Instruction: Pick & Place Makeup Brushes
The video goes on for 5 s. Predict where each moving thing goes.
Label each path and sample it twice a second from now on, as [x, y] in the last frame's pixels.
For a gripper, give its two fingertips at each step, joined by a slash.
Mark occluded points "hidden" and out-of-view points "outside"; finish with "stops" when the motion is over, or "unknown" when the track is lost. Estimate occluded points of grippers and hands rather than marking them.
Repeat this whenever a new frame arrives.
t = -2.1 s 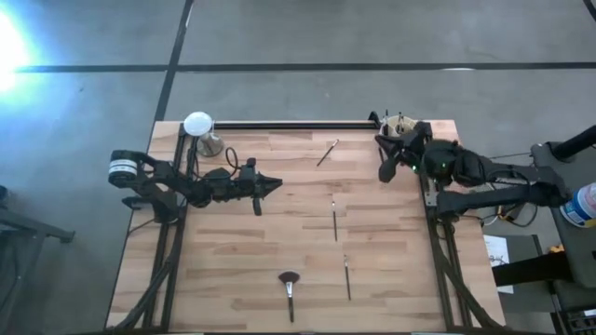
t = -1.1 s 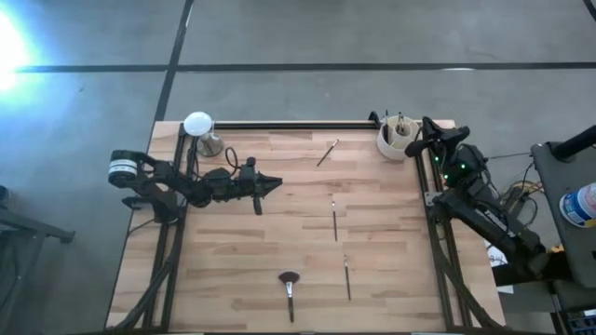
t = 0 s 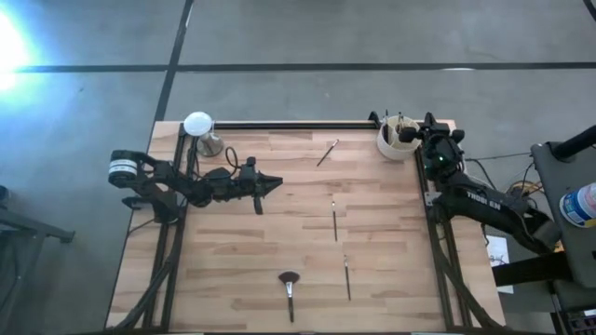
slim black makeup brush: [422, 122] [420, 124] [418, 126] [415, 128] stops
robot's left gripper: [283, 179]/[283, 181] [283, 180]/[283, 181] [283, 180]/[283, 181] [283, 180]/[283, 181] [283, 180]/[283, 181] [293, 179]/[293, 180] [297, 186]/[298, 188] [287, 226]/[288, 228] [280, 269]/[283, 275] [284, 274]/[287, 281] [286, 263]/[286, 263]
robot's right gripper: [427, 114]/[428, 114] [428, 117]/[428, 117] [425, 121]/[425, 121] [422, 125]/[425, 125] [417, 126]/[422, 126] [400, 135]/[400, 135] [381, 156]/[381, 156] [378, 161]/[378, 161] [376, 168]/[376, 168] [372, 176]/[372, 176] [372, 179]/[372, 179]

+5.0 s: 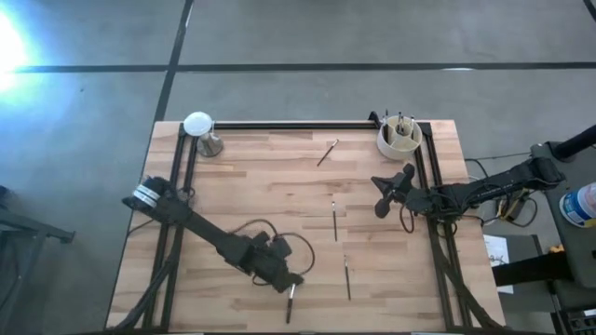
fan makeup brush: [292, 297] [292, 297] [292, 296] [289, 289] [277, 256] [280, 231] [292, 211] [300, 198] [302, 198] [302, 198] [312, 189]
robot's left gripper: [286, 263]/[286, 263] [292, 273]/[294, 277] [295, 274]/[297, 283] [287, 272]/[287, 273] [281, 237]/[281, 237] [278, 212]/[278, 212] [293, 193]/[293, 193] [297, 185]/[297, 185] stops
robot's right gripper: [372, 179]/[372, 179] [371, 179]/[371, 179] [371, 179]/[371, 179] [371, 179]/[371, 179] [371, 179]/[371, 179] [370, 180]/[370, 180] [355, 198]/[355, 198] [332, 205]/[332, 203] [308, 197]/[311, 191] [296, 198]/[298, 192] [295, 193]/[296, 191]

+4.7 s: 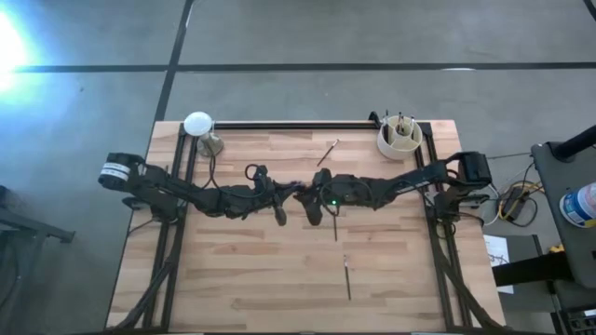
fan makeup brush: [302, 198] [318, 184] [360, 149] [398, 116] [407, 109] [408, 113] [412, 125] [414, 138] [413, 133] [419, 131] [425, 128]
robot's left gripper: [297, 185]/[297, 185] [289, 177]/[291, 180] [276, 172]/[277, 174] [279, 174]/[279, 175] stops
robot's right gripper: [294, 195]/[295, 192] [303, 187]/[304, 185] [359, 148]/[360, 147] [400, 111]/[402, 111] [406, 106]/[408, 105] [408, 107]/[409, 107] [409, 134]/[411, 133] [418, 135]/[420, 134] [408, 131]/[409, 131] [417, 127]/[419, 127] [427, 124]/[429, 124]

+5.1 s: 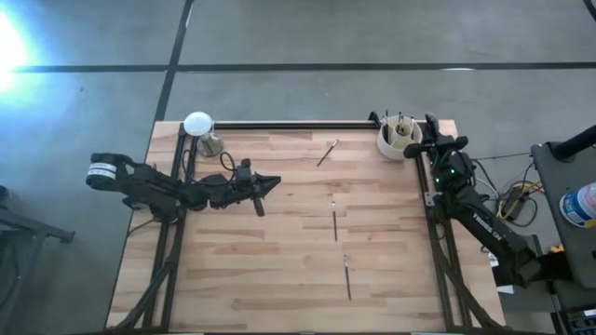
fan makeup brush: [426, 128] [413, 122] [409, 112] [418, 105] [421, 109] [419, 114] [417, 118] [416, 120] hidden hidden hidden
robot's right gripper: [426, 125]/[427, 124] [412, 120]/[413, 120] [399, 107]/[401, 107] [422, 97]/[424, 98] [426, 105]/[428, 106] [424, 110]/[426, 111] [422, 114]/[424, 115] [420, 116]/[423, 116] [417, 116]/[423, 117] [413, 121]/[414, 121] [411, 120]/[411, 120]

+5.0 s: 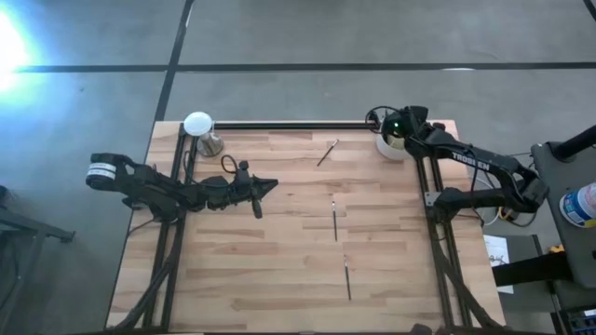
robot's right gripper: [411, 120]/[411, 120] [411, 117]/[415, 118] [409, 119]/[414, 120] [383, 139]/[383, 139] [359, 199]/[359, 199] [351, 251]/[351, 251] [343, 260]/[348, 259] [344, 261]/[347, 259] [340, 255]/[340, 255] [341, 214]/[341, 213] [343, 151]/[343, 150]

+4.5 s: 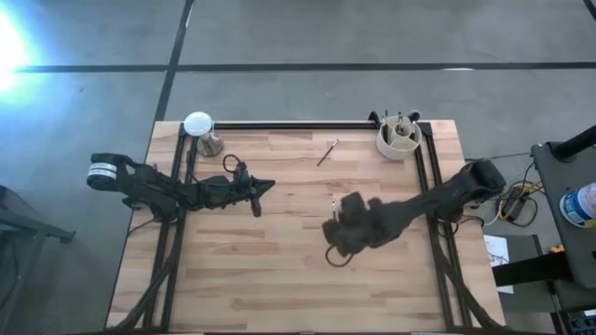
robot's right gripper: [341, 214]/[341, 213] [343, 151]/[343, 150] [390, 102]/[391, 102] [412, 99]/[412, 99] [411, 105]/[411, 105] [409, 110]/[409, 110] [407, 114]/[408, 114] [405, 121]/[410, 121] [369, 166]/[369, 166] [338, 206]/[341, 205] [332, 208]/[339, 206]

